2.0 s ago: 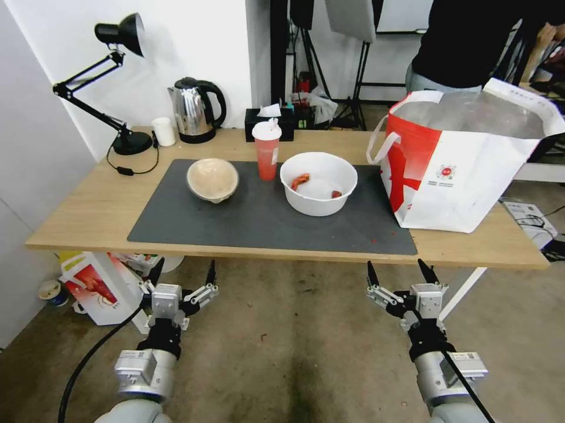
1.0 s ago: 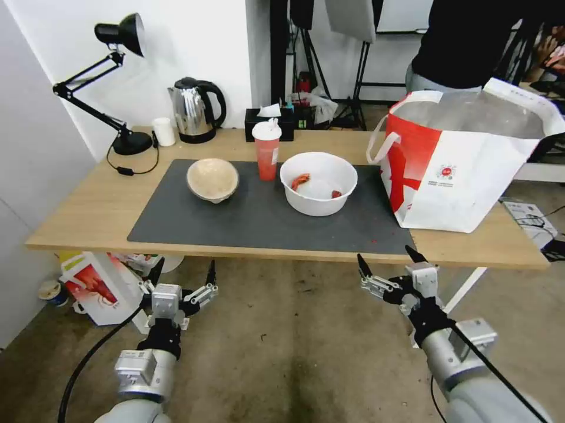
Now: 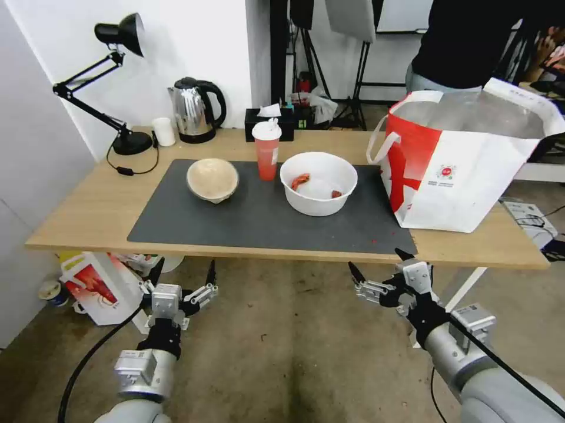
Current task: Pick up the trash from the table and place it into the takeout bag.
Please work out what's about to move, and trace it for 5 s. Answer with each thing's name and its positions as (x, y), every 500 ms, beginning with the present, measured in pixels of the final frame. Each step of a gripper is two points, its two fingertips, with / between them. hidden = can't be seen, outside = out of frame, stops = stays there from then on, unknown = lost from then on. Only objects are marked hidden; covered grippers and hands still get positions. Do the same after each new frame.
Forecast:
robot's left gripper: (165, 260)/(213, 262) (165, 260)/(213, 263) (175, 260)/(219, 259) (191, 263)/(233, 261) (189, 261)/(232, 259) (187, 260)/(230, 258) (188, 260)/(231, 258) (186, 262)/(230, 260) stops
robot's right gripper: (395, 249)/(350, 262) (396, 249)/(351, 262) (397, 248)/(352, 261) (398, 247)/(352, 260) (395, 241)/(350, 254) (374, 203)/(333, 225) (368, 177)/(334, 206) (354, 161)/(326, 188) (332, 164)/(304, 185) (306, 166)/(277, 183) (303, 163)/(274, 181)

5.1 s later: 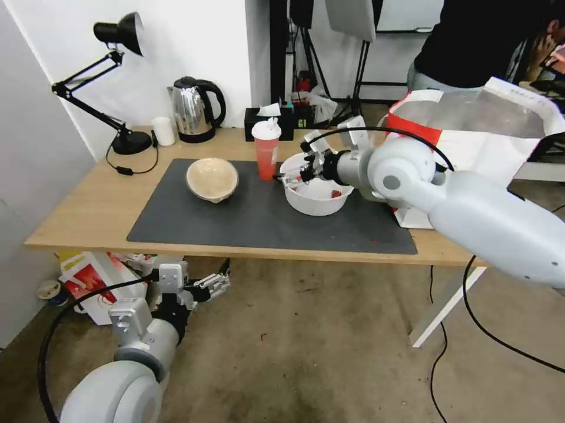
robot's right gripper: (304, 160)/(274, 177) (299, 157)/(268, 173) (301, 159)/(270, 174) (300, 170)/(269, 185) (302, 178)/(272, 193) (308, 183)/(279, 197) (314, 184)/(285, 197) (317, 180)/(287, 192) (317, 181)/(288, 193) (314, 186)/(289, 197) (306, 188)/(296, 192)

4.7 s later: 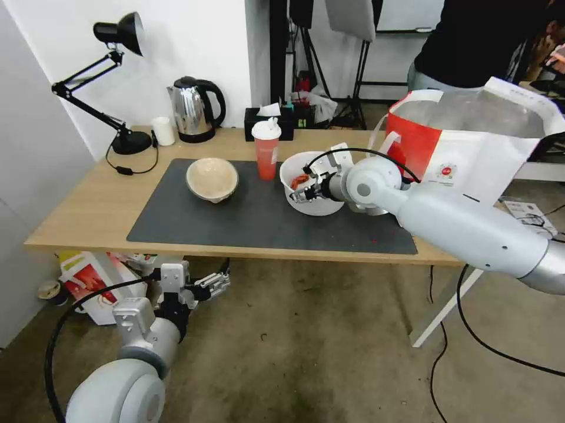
white plastic bowl with food scraps: (319, 183) (323, 179) (328, 179) (326, 178) (320, 162) (318, 130) (318, 93) (343, 70) (374, 51) (415, 63) (462, 86)
robot's right gripper: (311, 187)/(290, 195) (304, 187)/(300, 189) (302, 187)/(302, 187) (302, 183)/(302, 183) (292, 161)/(292, 161) (295, 136)/(295, 136) (292, 85)/(292, 85) (308, 49)/(308, 49) (349, 39)/(349, 39) (388, 47)/(388, 47) (432, 70)/(431, 70)

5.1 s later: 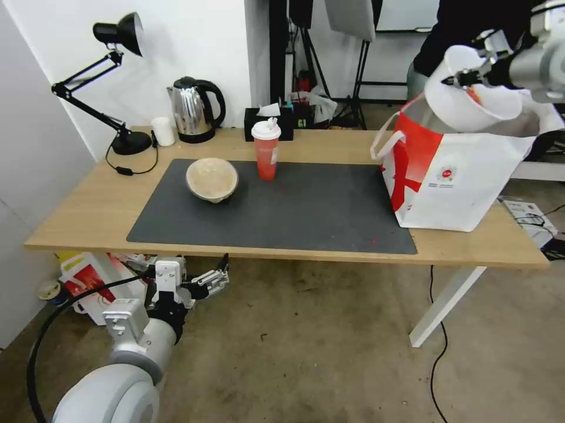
white plastic bowl with food scraps: (471, 92) (486, 115) (484, 117) hidden hidden hidden hidden hidden hidden hidden hidden
robot's left gripper: (182, 257)/(226, 256) (182, 258)/(226, 257) (181, 259)/(226, 258) (182, 259)/(226, 257) (182, 259)/(227, 257) (181, 259)/(225, 257) (180, 259)/(225, 257) (176, 264)/(221, 261) stops
robot's right gripper: (440, 77)/(440, 77) (460, 103)/(460, 103) (459, 106)/(459, 107) (444, 99)/(431, 101) (450, 92)/(418, 97) (455, 72)/(418, 75) (450, 33)/(411, 30) (415, 88)/(368, 90) (413, 155)/(359, 163) (420, 220)/(364, 226) (433, 251)/(378, 250)

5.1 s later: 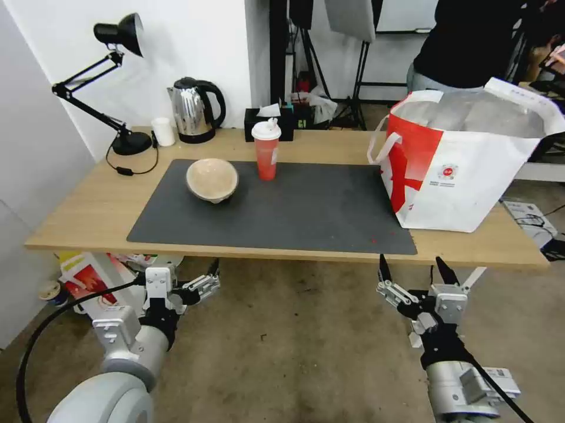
robot's left gripper: (172, 264)/(217, 261) (172, 264)/(217, 260) (172, 264)/(217, 260) (172, 264)/(217, 260) (172, 264)/(217, 260) (171, 265)/(216, 261) (172, 260)/(216, 256) (181, 255)/(226, 252) stops
robot's right gripper: (436, 258)/(382, 255) (439, 268)/(386, 263) (435, 270)/(382, 266) (427, 269)/(375, 268) (421, 268)/(370, 269) (414, 268)/(365, 269) (342, 202)/(304, 220) (345, 168)/(311, 180) (322, 152)/(291, 159) (303, 148)/(273, 155) (290, 151)/(260, 159)

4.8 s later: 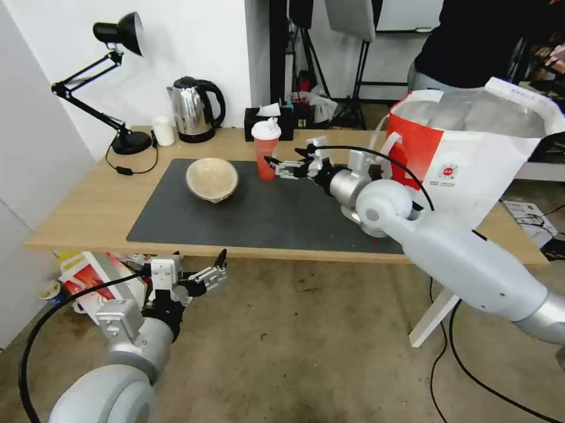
red drink cup with white lid: (267, 149) (267, 149) (267, 149) (267, 149) (267, 149) (267, 149) (267, 149) (268, 147) (281, 130) (298, 109) (348, 76)
robot's right gripper: (294, 150)/(264, 157) (286, 149)/(257, 156) (287, 143)/(257, 150) (287, 144)/(259, 149) (283, 143)/(255, 148) (282, 143)/(254, 146) (279, 143)/(253, 146) (277, 147)/(257, 149) (277, 139)/(267, 139) (291, 117)/(289, 118) (342, 80)/(340, 80)

